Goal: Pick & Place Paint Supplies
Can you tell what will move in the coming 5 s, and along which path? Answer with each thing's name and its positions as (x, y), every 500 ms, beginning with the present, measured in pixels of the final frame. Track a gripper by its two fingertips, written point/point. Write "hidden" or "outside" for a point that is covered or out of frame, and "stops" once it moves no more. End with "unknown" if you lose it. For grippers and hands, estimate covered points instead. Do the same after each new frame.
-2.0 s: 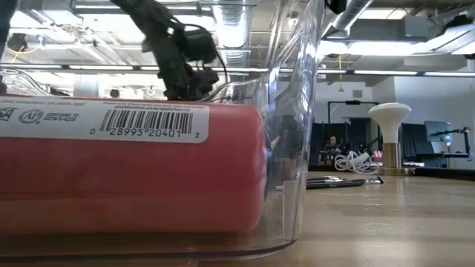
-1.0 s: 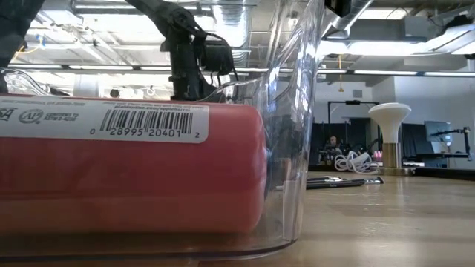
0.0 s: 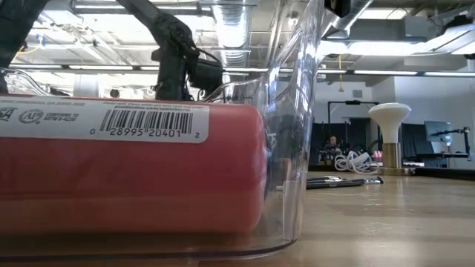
robot's left gripper: (159, 158)/(168, 159) (167, 165)/(176, 166) (155, 174)/(160, 174) (178, 126)/(184, 123) outside outside outside outside outside outside outside

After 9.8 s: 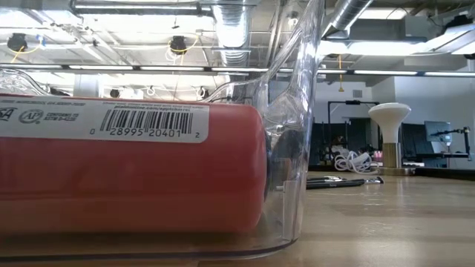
robot's left gripper: outside outside outside outside outside outside (144, 41)/(150, 29) (119, 113)/(128, 105) (67, 135)/(65, 128) (63, 162)/(65, 157) (66, 178)/(65, 177)

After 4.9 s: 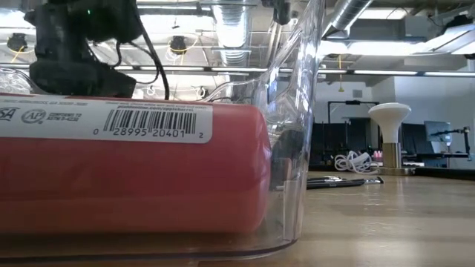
robot's left gripper: (73, 169)/(73, 167) (63, 174)/(63, 173) (136, 53)/(136, 47) outside outside outside outside outside outside outside outside

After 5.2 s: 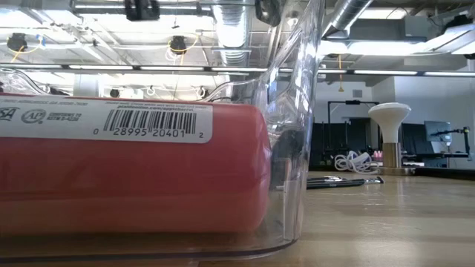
blue paint bottle: hidden hidden hidden hidden hidden hidden (186, 5) (31, 22) (21, 52) hidden hidden

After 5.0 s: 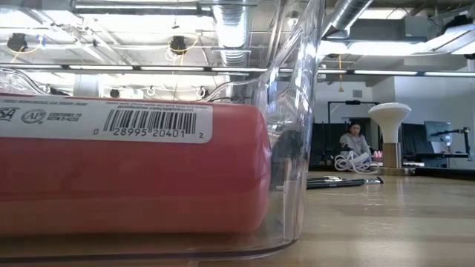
robot's left gripper: outside outside outside outside outside outside outside outside (196, 28)/(201, 20) (210, 3)/outside outside

